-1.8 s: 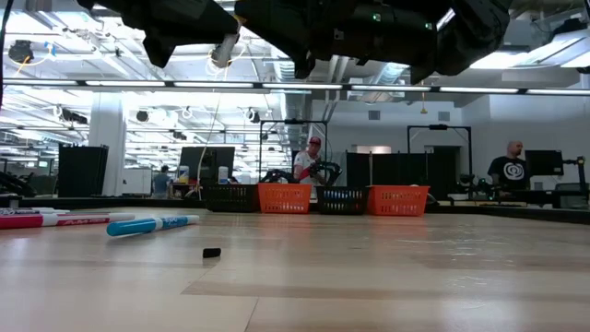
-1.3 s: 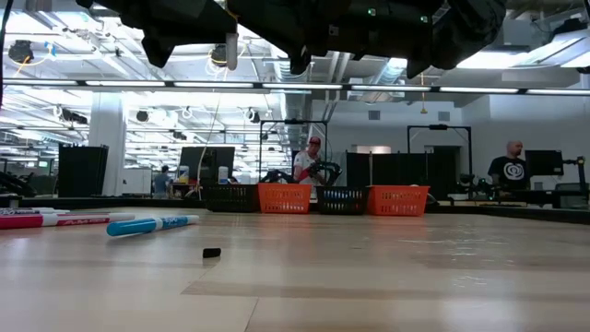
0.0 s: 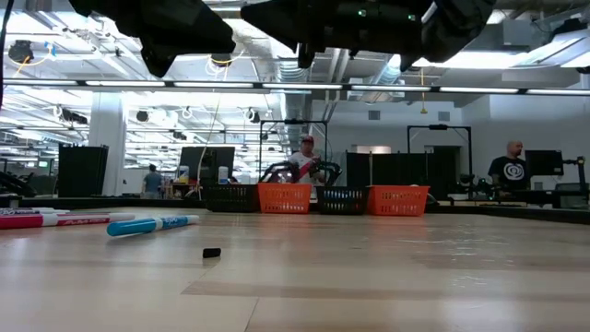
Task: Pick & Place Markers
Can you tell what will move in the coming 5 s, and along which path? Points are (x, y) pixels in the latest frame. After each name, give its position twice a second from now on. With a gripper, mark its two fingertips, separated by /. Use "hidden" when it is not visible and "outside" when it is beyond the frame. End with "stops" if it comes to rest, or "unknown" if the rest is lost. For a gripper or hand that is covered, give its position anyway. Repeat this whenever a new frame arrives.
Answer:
white marker with yellow cap: hidden hidden (262, 215) (262, 215) (262, 215) (263, 215) (263, 215) (262, 207) (268, 170) (284, 153) hidden
robot's left gripper: (233, 45)/(232, 37) (215, 43)/(214, 34) (201, 57)/(200, 50) (202, 62)/(201, 54) (198, 72)/(197, 65) (199, 69)/(198, 61) (200, 68)/(199, 60) (199, 69)/(199, 61) (197, 75)/(197, 67) stops
robot's right gripper: (241, 17)/(241, 17) (262, 104)/(262, 104) (270, 138)/(274, 144) (257, 203)/(263, 205) (253, 217)/(260, 216) (263, 235)/(265, 235) (262, 233)/(264, 233) (257, 217)/(258, 217) (266, 171)/(267, 171) (286, 155)/(287, 156) (279, 153)/(285, 156)

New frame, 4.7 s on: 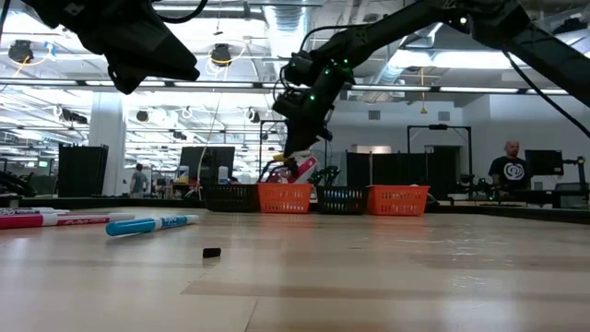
white marker with orange cap: hidden hidden hidden hidden hidden hidden hidden hidden hidden (108, 66) (136, 29)
green Expo marker: hidden hidden hidden hidden hidden hidden hidden hidden (46, 221) (57, 221) (66, 222)
red Expo marker: (61, 220) (61, 220) (61, 220) (61, 220) (61, 220) (61, 220) (62, 221) (67, 221) (79, 222) (101, 224) (124, 226)
robot's left gripper: (197, 75)/(197, 67) (190, 82)/(189, 75) (128, 149)/(128, 145) (28, 189)/(29, 186) outside outside outside outside outside (112, 73)/(110, 67) (141, 38)/(139, 32)
robot's right gripper: (285, 156)/(288, 157) (280, 152)/(288, 155) (276, 125)/(283, 129) (283, 67)/(288, 75) (289, 35)/(290, 48) (284, 24)/(283, 38) (285, 13)/(283, 29) outside/(283, 14) outside outside outside

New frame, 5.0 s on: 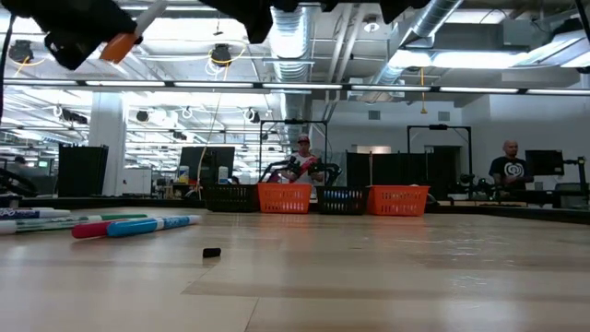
white marker with orange cap: (136, 29) (155, 12) (183, 20) (182, 15) (184, 20) (190, 33) (206, 71) (236, 114) (274, 143) (297, 160) hidden
robot's left gripper: (141, 38)/(139, 32) (161, 3)/outside (187, 28)/(186, 21) (188, 17)/(187, 9) (188, 19)/outside (160, 43)/(149, 14) (143, 65)/(133, 42) (147, 66)/(139, 43) (149, 109)/(148, 94) (153, 104)/(152, 86) (152, 104)/(152, 85)
robot's right gripper: outside outside/(179, 0) outside outside outside (182, 6)/(183, 10) (198, 51)/(199, 53) (231, 96)/(231, 98) (280, 135)/(281, 136) (287, 158)/(289, 159) (282, 148)/(290, 155)

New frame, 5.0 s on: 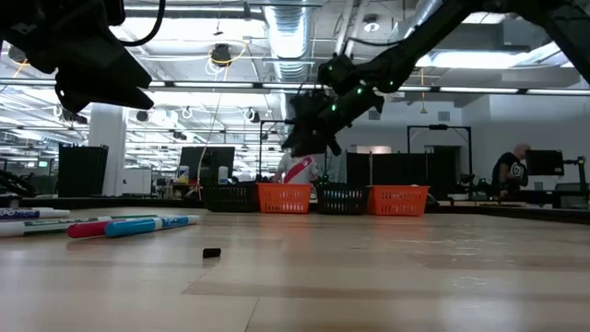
green Expo marker: (72, 224) (72, 224) (72, 224) (72, 224) (72, 224) (73, 223) (77, 222) (101, 188) (161, 142) (198, 119) (219, 128)
light blue Expo marker: (153, 224) (153, 224) (153, 224) (153, 224) (154, 224) (155, 225) (166, 225) (193, 227) (224, 229) (254, 231) (289, 233)
red Expo marker: (122, 226) (122, 226) (122, 226) (122, 226) (123, 226) (125, 226) (132, 226) (147, 227) (154, 227) (165, 227) (174, 228)
robot's left gripper: (152, 104)/(152, 85) (134, 139)/(134, 122) (136, 163)/(137, 154) (129, 166)/(130, 156) (116, 209)/(118, 203) (112, 235)/(114, 233) (111, 237)/(112, 237) (142, 185)/(143, 184) (195, 119)/(197, 118) (222, 106)/(225, 105) (225, 123)/(228, 122)
robot's right gripper: (282, 148)/(290, 155) (277, 80)/(280, 92) (307, 13)/(302, 34) (350, 2)/(339, 27) (337, 22)/(327, 46) (337, 17)/(327, 42) (337, 18)/(327, 42) (338, 18)/(327, 41) outside/(335, 23) outside/(332, 8) (327, 11)/(321, 30)

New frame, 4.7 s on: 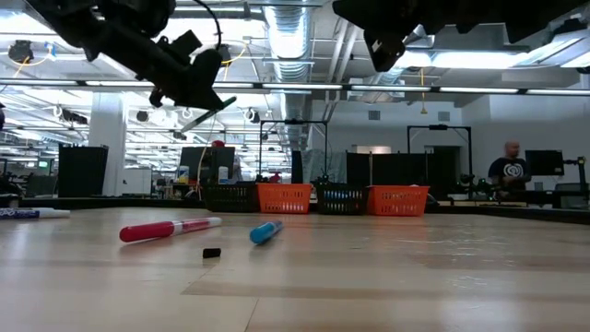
green Expo marker: (206, 116) (228, 136) hidden hidden hidden hidden hidden hidden hidden hidden hidden
light blue Expo marker: (265, 231) (305, 234) (338, 233) (372, 232) (403, 231) (429, 231) (455, 230) (474, 229) (431, 208) (341, 135) (285, 45)
red Expo marker: (171, 228) (177, 229) stops
robot's left gripper: (220, 107)/(223, 107) (237, 130)/(240, 129) (243, 151)/(246, 151) (248, 173)/(250, 172) (245, 175)/(253, 174) (256, 103)/(262, 98) (231, 78)/(232, 68) (225, 86)/(225, 74) (224, 83)/(224, 70) (227, 91)/(225, 78) (244, 59)/(239, 44)
robot's right gripper: outside/(333, 10) (316, 15)/(314, 32) (311, 50)/(311, 61) (313, 69)/(314, 78) (322, 95)/(324, 105) (369, 140)/(376, 149) (399, 199)/(410, 200) (407, 243)/(417, 238) (375, 223)/(378, 222) (277, 118)/(278, 118) (234, 15)/(234, 16)

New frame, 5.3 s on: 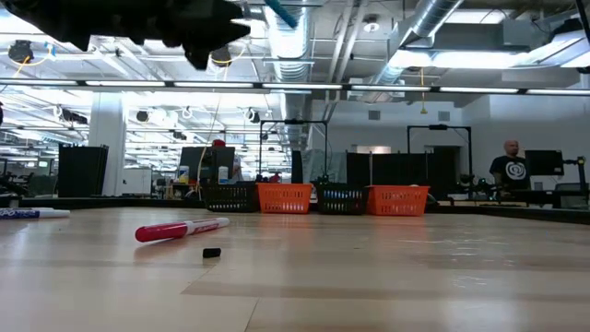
light blue Expo marker: (275, 6) (177, 157) (95, 225) (40, 246) hidden hidden hidden hidden hidden hidden (9, 278)
red Expo marker: (182, 229) (181, 229) (171, 228) (162, 228) stops
robot's left gripper: (249, 29)/(243, 14) (251, 1)/outside (212, 89)/(204, 81) (112, 89)/(88, 63) outside outside outside outside outside outside outside
robot's right gripper: outside outside (274, 50)/(274, 50) (278, 132)/(278, 132) (280, 134)/(281, 134) (274, 124)/(274, 124) outside outside outside outside outside

